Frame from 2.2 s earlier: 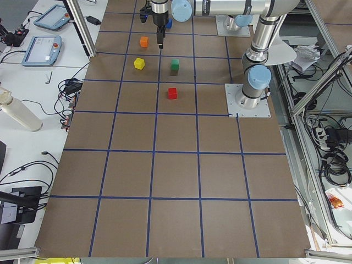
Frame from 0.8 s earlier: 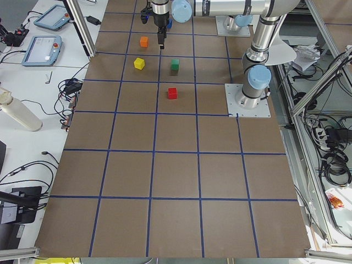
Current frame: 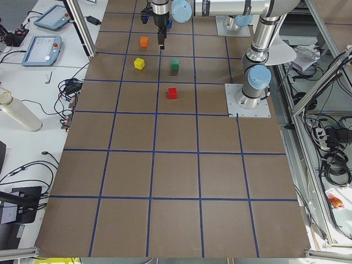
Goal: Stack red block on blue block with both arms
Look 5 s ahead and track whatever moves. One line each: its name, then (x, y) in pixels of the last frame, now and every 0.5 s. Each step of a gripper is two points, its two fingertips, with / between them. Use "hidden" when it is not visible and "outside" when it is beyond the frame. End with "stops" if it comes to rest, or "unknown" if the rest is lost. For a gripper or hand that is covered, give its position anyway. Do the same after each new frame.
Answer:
robot's left gripper: (163, 49)/(165, 39) (163, 49)/(164, 39) (163, 49)/(165, 39) (163, 50)/(165, 40) (164, 54)/(165, 44) (164, 73)/(164, 62) (167, 83)/(166, 72) (169, 87)/(168, 76) (170, 91)/(170, 80) (171, 94)/(171, 83) (172, 96)/(172, 85)

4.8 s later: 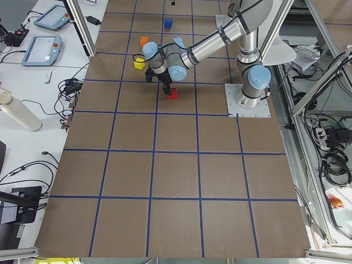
red block: (173, 94) (172, 95) (170, 95) (162, 82) (161, 66) (160, 52) (163, 51) (167, 50) (169, 50) stops
robot's left gripper: (171, 95)/(172, 84) (172, 97)/(172, 87) (171, 98)/(171, 92) (162, 85)/(163, 79) (157, 65)/(158, 59) (160, 55)/(161, 49) (164, 51)/(165, 45) (167, 51)/(168, 46) (168, 54)/(169, 48) (170, 54)/(171, 49) (167, 53)/(168, 44)

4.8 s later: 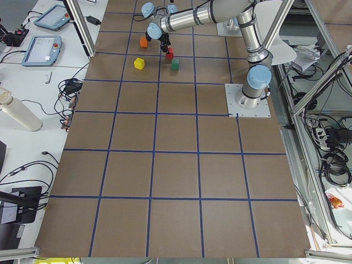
robot's left gripper: (169, 54)/(170, 46) (162, 51)/(163, 42) (155, 51)/(155, 41) (153, 52)/(154, 42) (154, 54)/(156, 43) (155, 54)/(156, 44) (155, 55)/(156, 45) stops
robot's right gripper: (172, 3)/outside (172, 3)/outside (171, 3)/outside (166, 8)/(168, 1) (163, 22)/(165, 15) (164, 36)/(165, 29) (165, 44)/(166, 37) (167, 49)/(167, 42) (167, 54)/(167, 46) (168, 55)/(168, 47) (170, 55)/(170, 50)

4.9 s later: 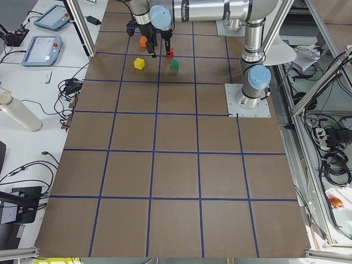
red block: (169, 53) (166, 44) (163, 34) hidden hidden hidden hidden hidden hidden hidden hidden
robot's right gripper: (170, 55)/(170, 49) (169, 53)/(169, 49) (163, 42)/(164, 37) (159, 22)/(160, 17) (160, 14)/(161, 10) (162, 13)/(163, 9) (162, 15)/(164, 11) (164, 17)/(165, 13) stops

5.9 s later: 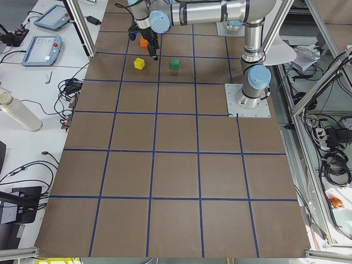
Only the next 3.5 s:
robot's left gripper: (157, 60)/(158, 50) (157, 60)/(158, 50) (157, 60)/(158, 50) (156, 57)/(157, 47) (159, 49)/(158, 38) (164, 40)/(163, 30) stops
robot's right gripper: (164, 18)/(166, 14) (163, 19)/(166, 11) (163, 14)/(166, 6) outside outside outside outside outside

